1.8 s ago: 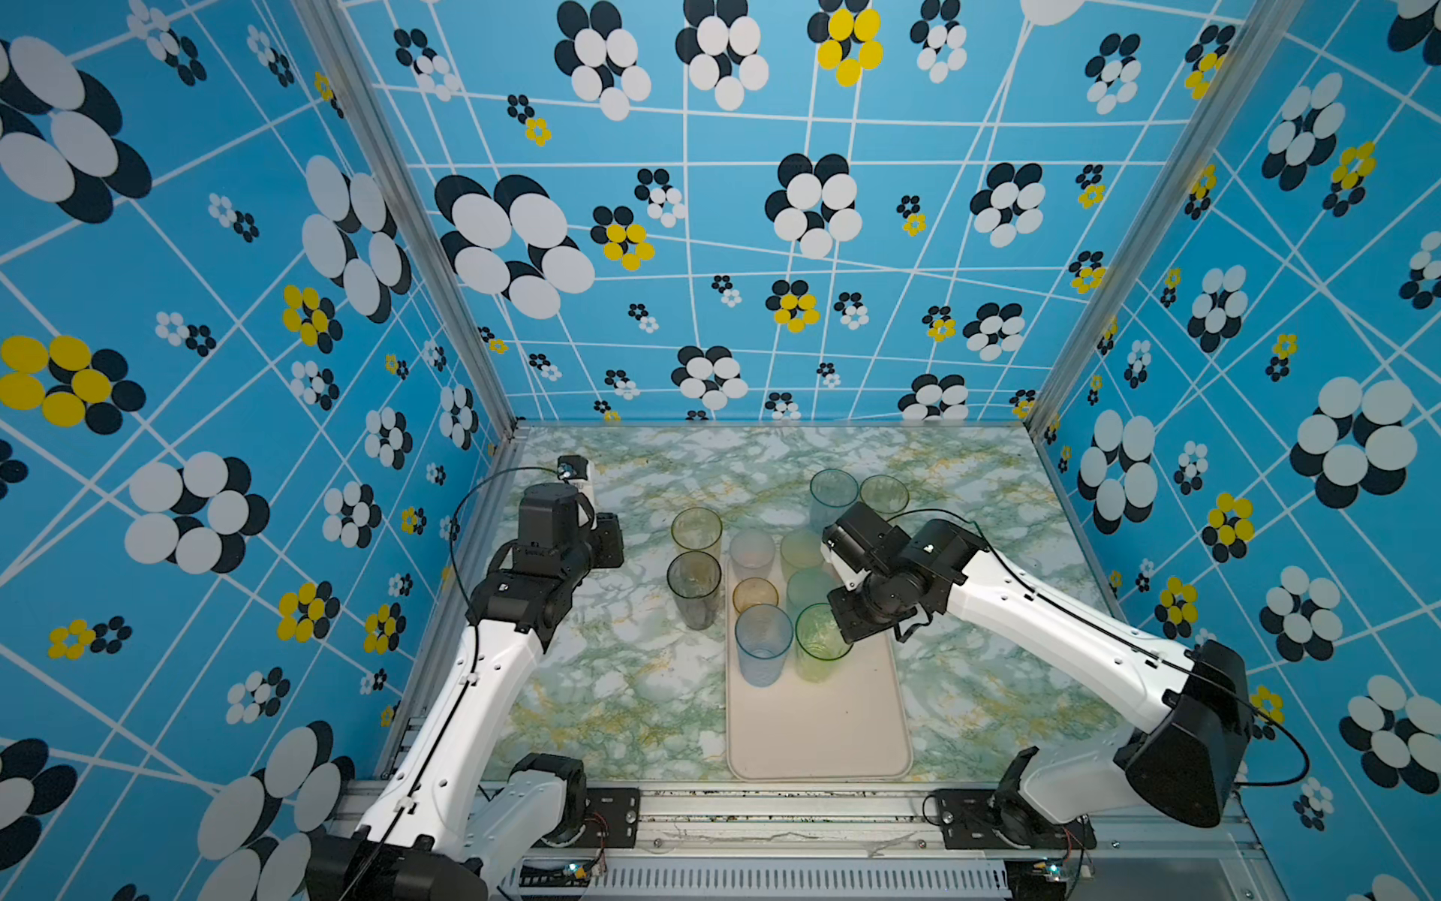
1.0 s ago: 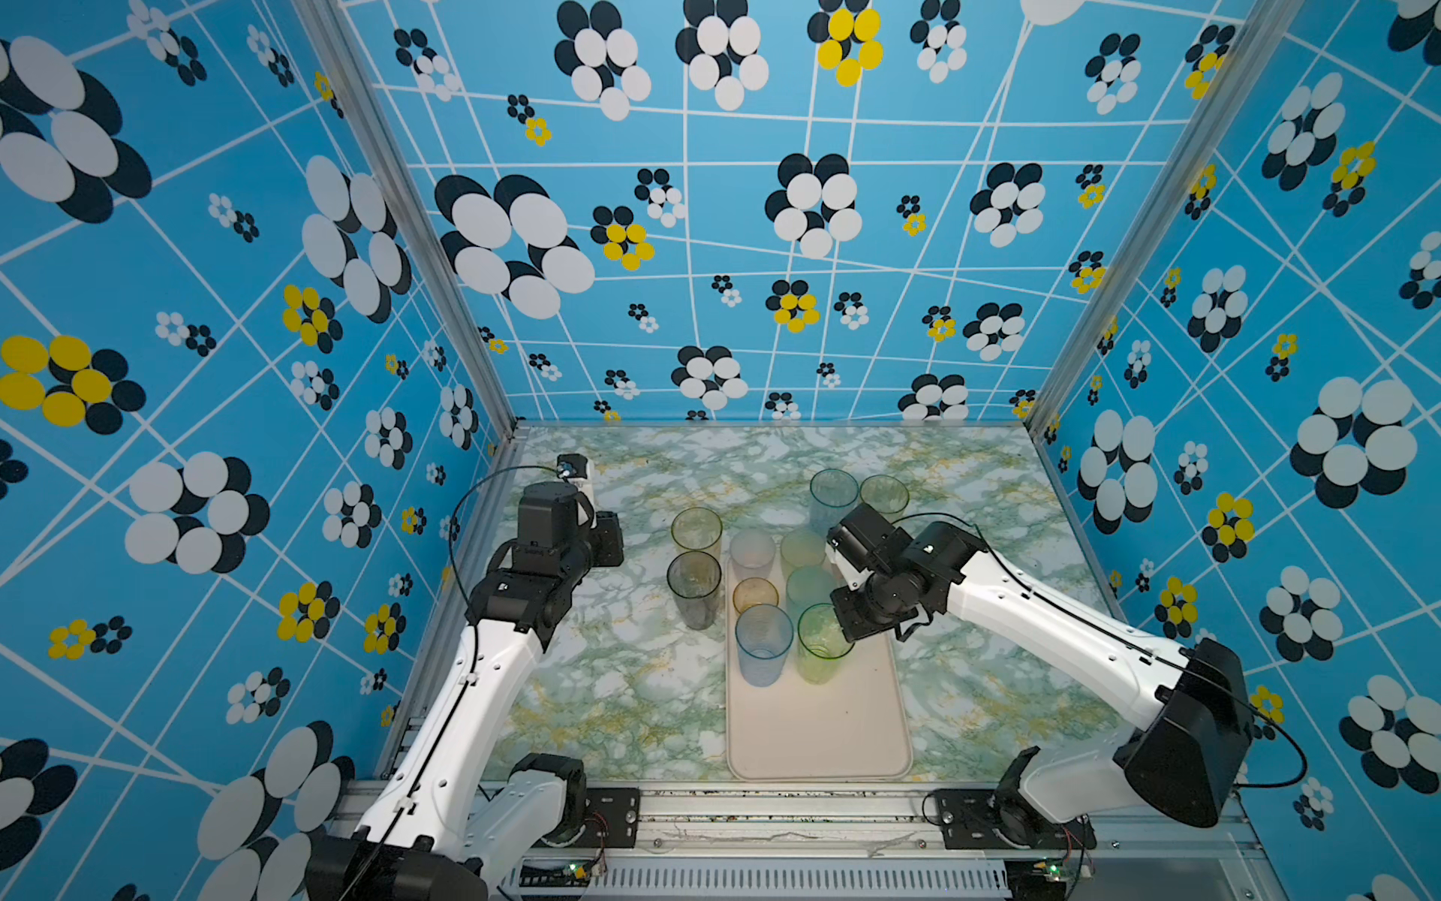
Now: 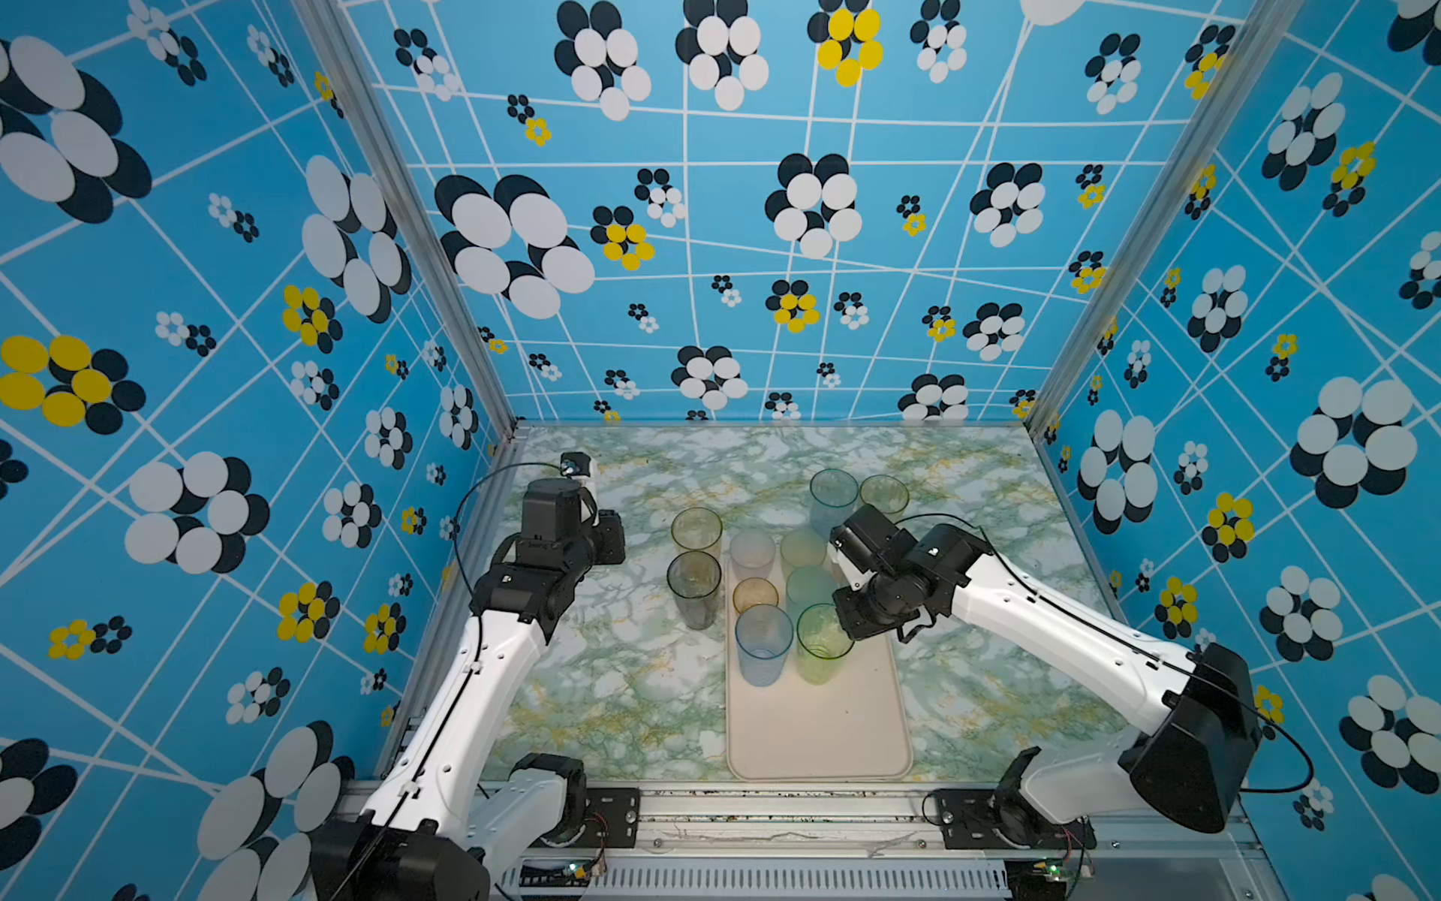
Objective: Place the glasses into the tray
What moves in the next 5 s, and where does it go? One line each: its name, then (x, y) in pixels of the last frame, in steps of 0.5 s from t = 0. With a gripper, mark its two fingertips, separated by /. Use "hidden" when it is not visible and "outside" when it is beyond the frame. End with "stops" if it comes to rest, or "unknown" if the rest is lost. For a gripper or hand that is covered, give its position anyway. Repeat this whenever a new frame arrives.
amber glass: (880, 509) (880, 509) (880, 509) (880, 509) (880, 509) (880, 509) (880, 509) (880, 509) (885, 507) (896, 518) (948, 559)
robot's left gripper: (599, 519)/(617, 518) (611, 523)/(626, 523) (643, 509)/(658, 511) (683, 498)/(697, 502) (708, 496)/(722, 501) stops
robot's right gripper: (843, 625)/(857, 620) (845, 602)/(866, 596) (898, 545)/(922, 545) (922, 507)/(940, 510) (905, 479)/(917, 481) (905, 483)/(915, 484) (904, 488)/(913, 489) (904, 494)/(911, 495) (906, 501)/(909, 501) (922, 507)/(925, 507) (979, 549)/(982, 549)

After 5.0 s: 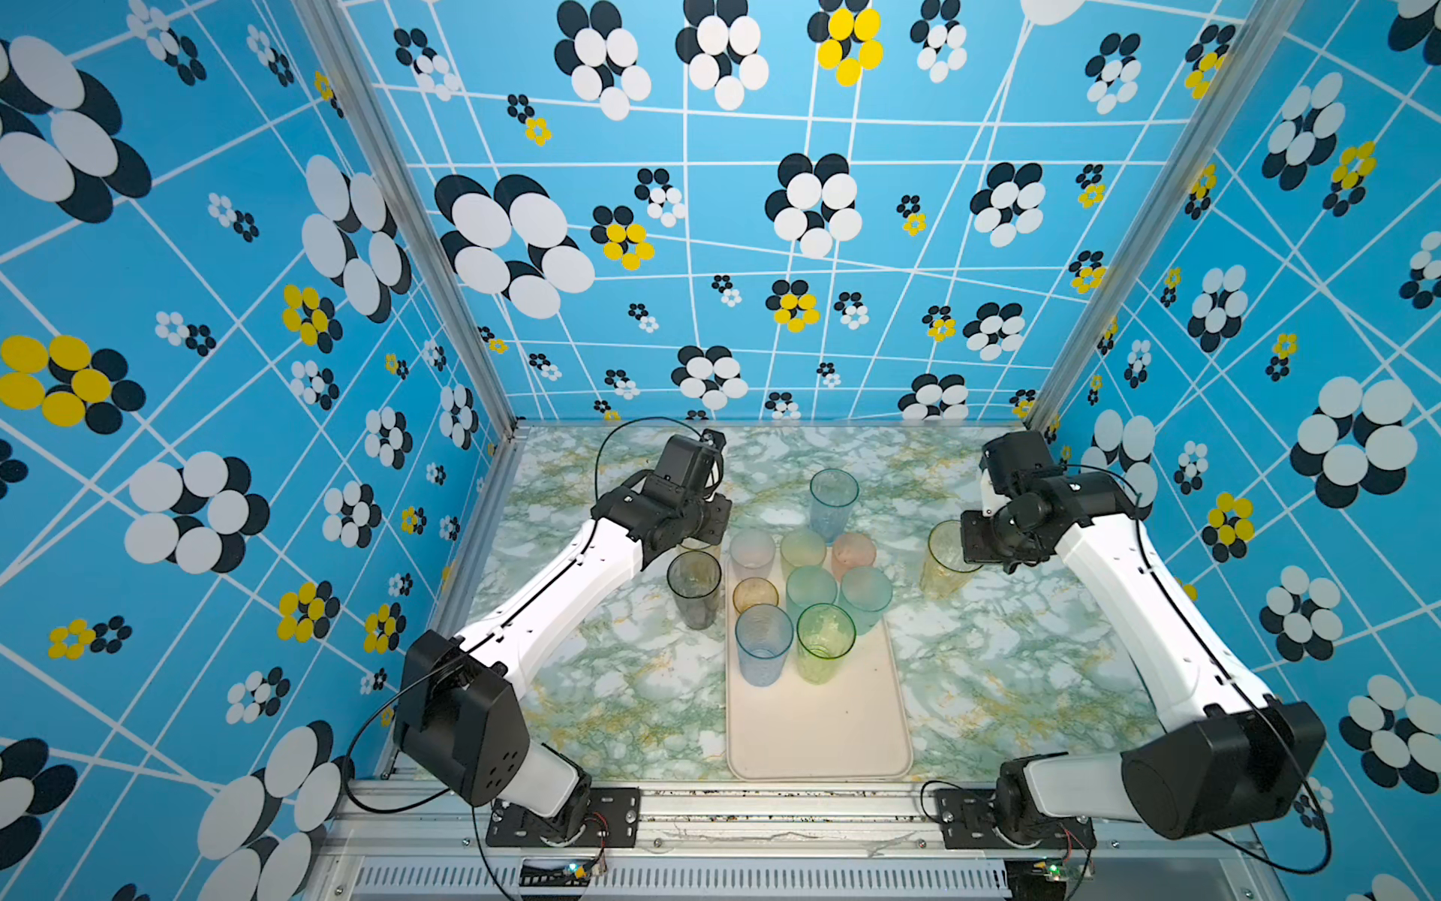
amber glass: (948, 559) (921, 633) (894, 644) (879, 641) stops
robot's left gripper: (704, 505)/(718, 510) (699, 504)/(713, 508) (696, 505)/(711, 510) (694, 507)/(709, 512) (691, 507)/(706, 512) (689, 507)/(704, 512) (688, 508)/(703, 513) (681, 517)/(697, 521) (673, 520)/(690, 524) (643, 533)/(657, 535) (652, 557)/(668, 559)
robot's right gripper: (979, 549)/(981, 549) (951, 617)/(954, 617) (922, 631)/(925, 630) (909, 628)/(911, 627) (904, 622)/(906, 622) (897, 624)/(907, 623) (895, 624)/(908, 623) (890, 621)/(910, 619) (897, 605)/(923, 603) (943, 578)/(975, 580) (921, 571)/(953, 570)

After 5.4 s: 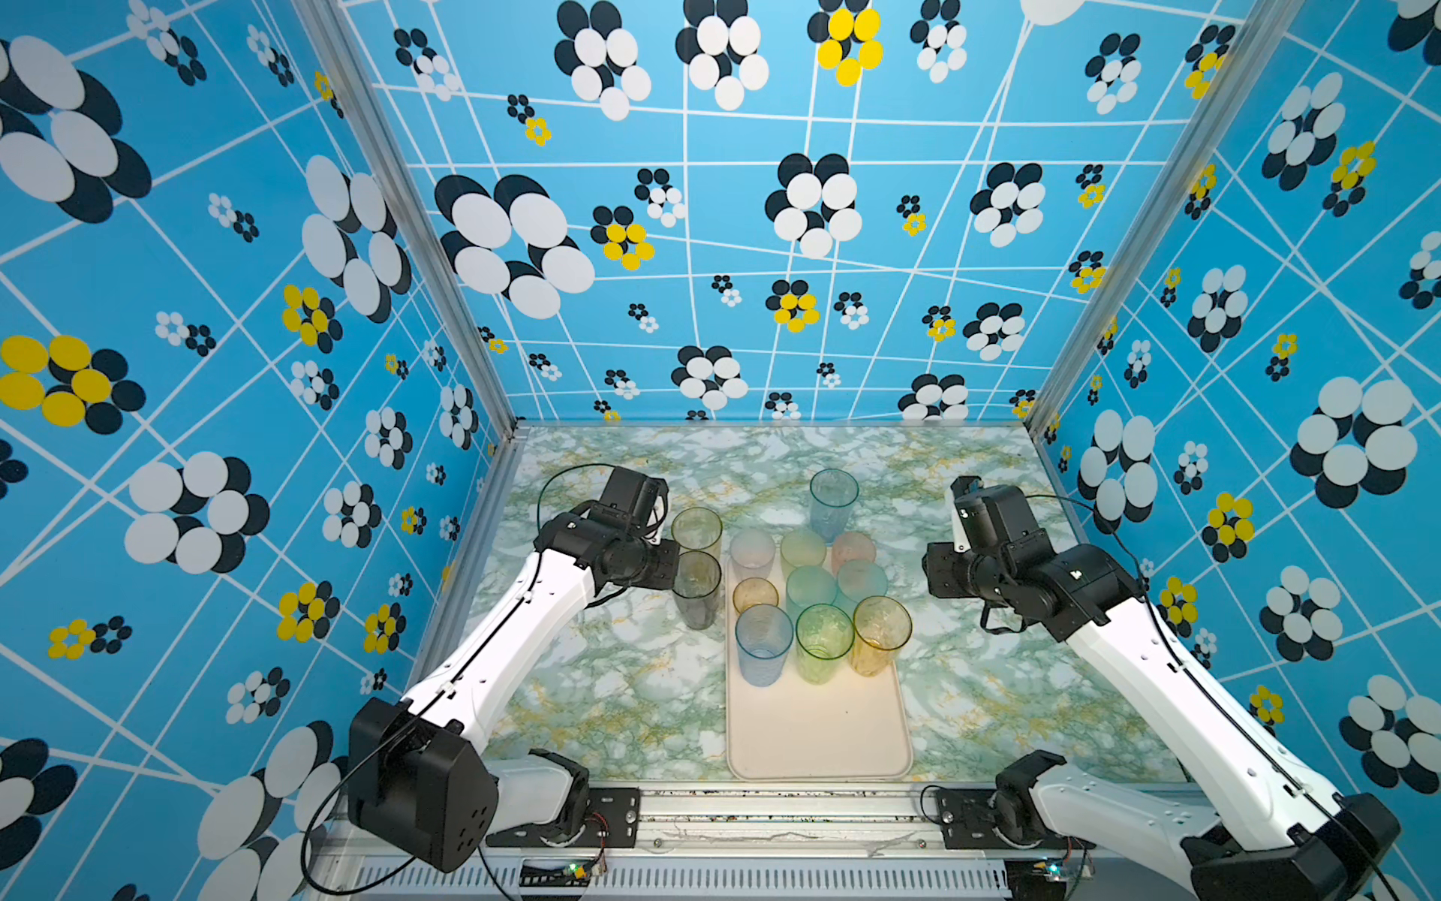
dark grey glass: (696, 590) (696, 590) (696, 590) (693, 592) (686, 596) (687, 643) (731, 685) (756, 699) (763, 707) stops
robot's left gripper: (658, 568)/(673, 570) (663, 570)/(675, 571) (666, 573)/(675, 574) (670, 575)/(672, 575) (656, 578)/(658, 579) (639, 621)/(642, 622) (709, 666)/(711, 668) (736, 674)/(738, 676) (742, 684)/(745, 685) stops

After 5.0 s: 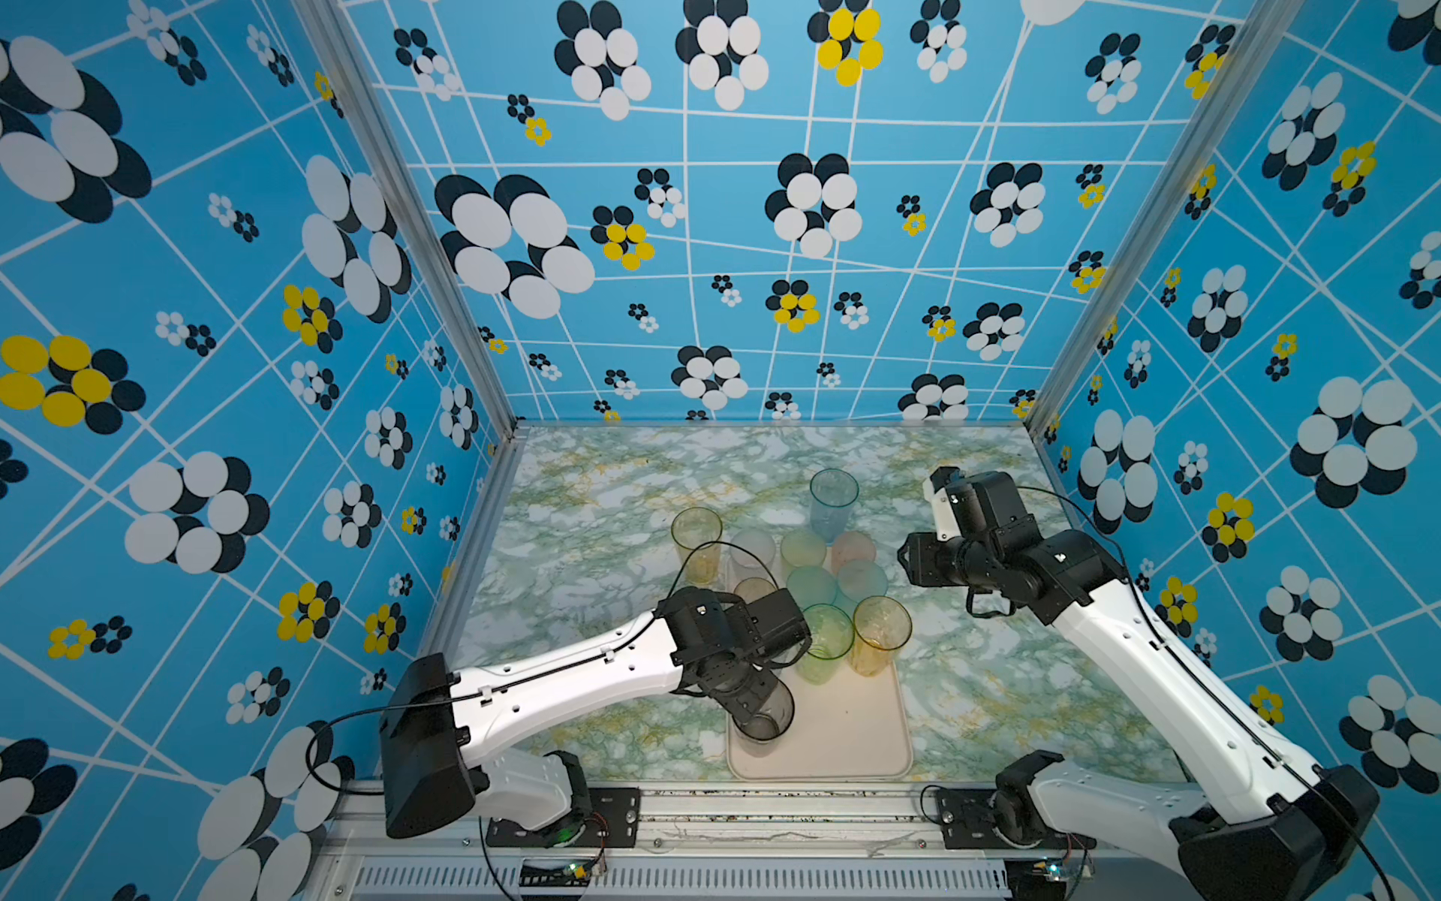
robot's left gripper: (738, 685)/(746, 693) (737, 682)/(747, 691) (731, 673)/(741, 682) (686, 568)/(704, 575) (647, 540)/(666, 543) (639, 521)/(657, 523) stops
robot's right gripper: (899, 555)/(929, 555) (899, 555)/(929, 555) (899, 555)/(929, 555) (894, 559)/(923, 559) (890, 557)/(919, 557) (872, 506)/(893, 506) (866, 478)/(881, 478) (859, 482)/(873, 482) (855, 486)/(866, 486) stops

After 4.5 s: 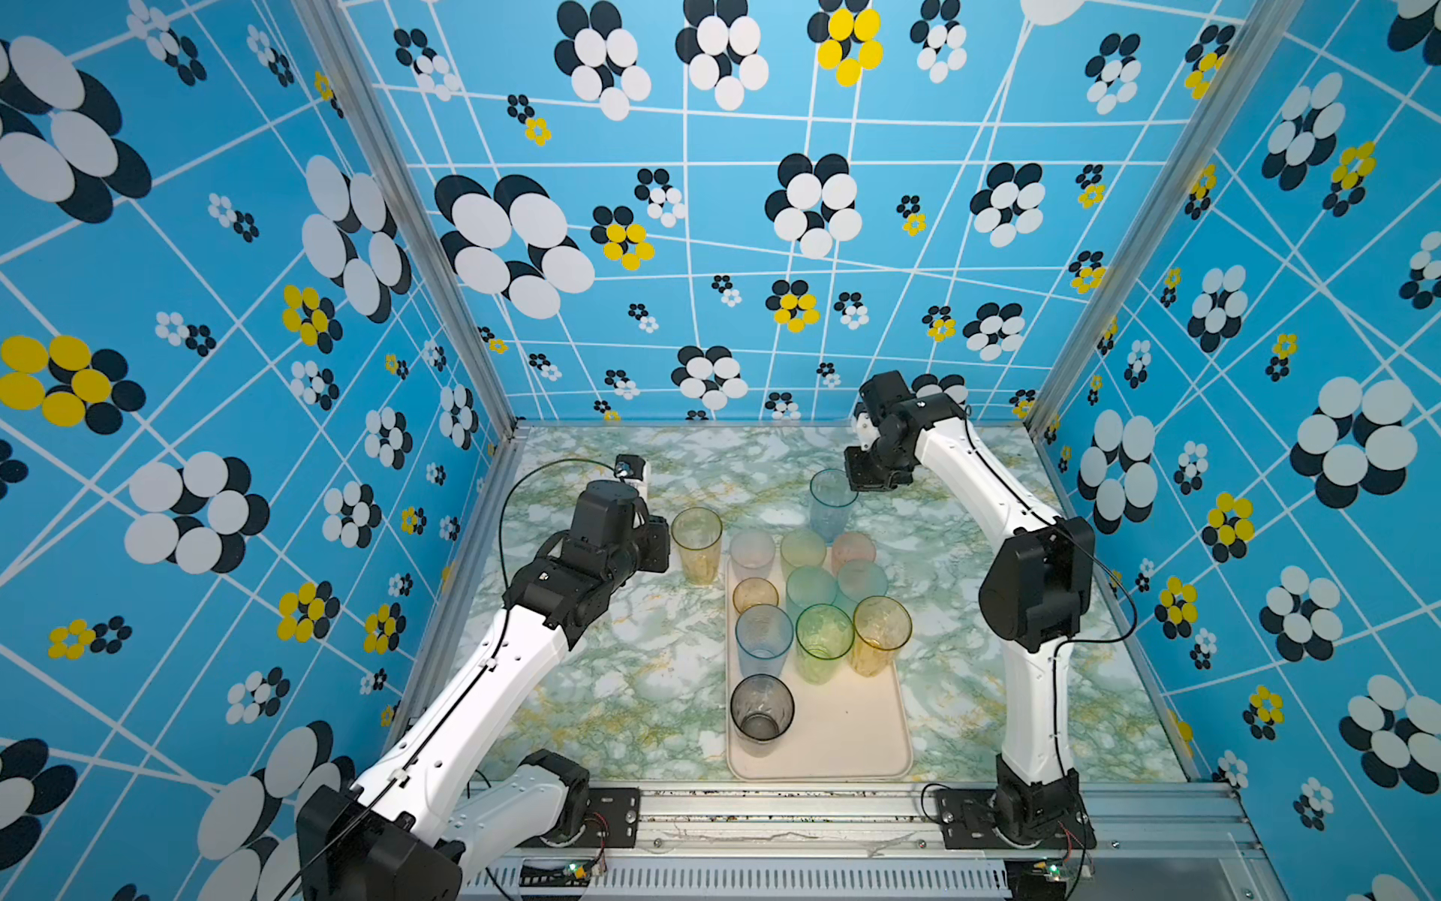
blue glass: (833, 505) (833, 503) (841, 502) (882, 483) (898, 546) (885, 671) (854, 694) (836, 699) stops
robot's right gripper: (852, 487)/(862, 486) (852, 491)/(858, 491) (861, 492)/(863, 492) (909, 461)/(911, 461) (938, 543)/(940, 542) (910, 661)/(912, 659) (872, 674)/(874, 672) (853, 682)/(855, 681) stops

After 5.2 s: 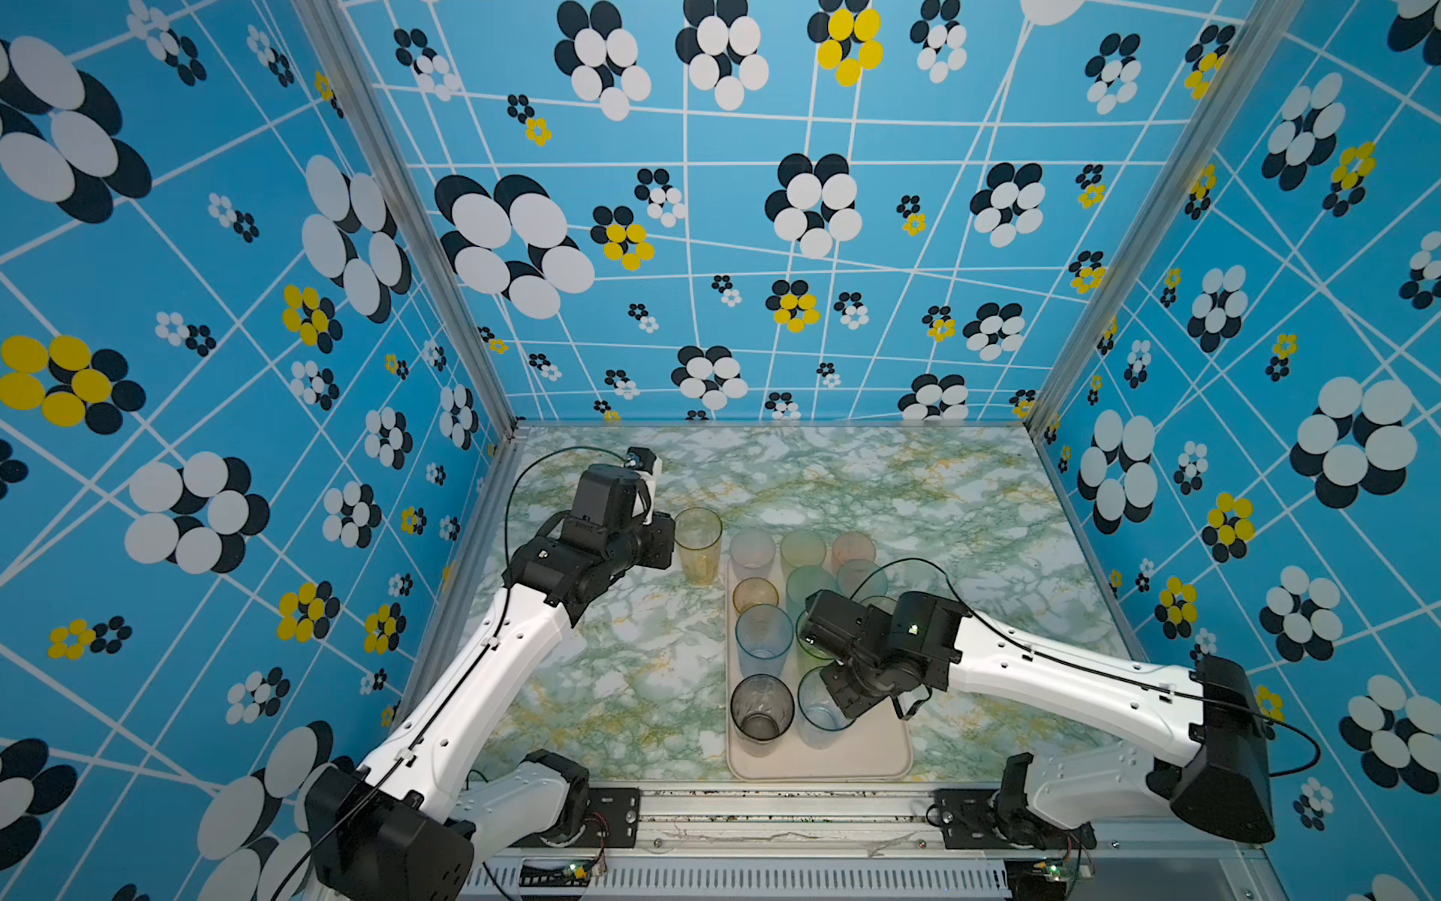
robot's right gripper: (844, 689)/(851, 685) (844, 688)/(852, 683) (846, 687)/(859, 679) (861, 671)/(877, 662) (914, 548)/(941, 545) (898, 527)/(923, 525) (896, 524)/(920, 522) (893, 523)/(917, 522) (890, 523)/(913, 521) (889, 523)/(913, 522) (892, 534)/(916, 533)

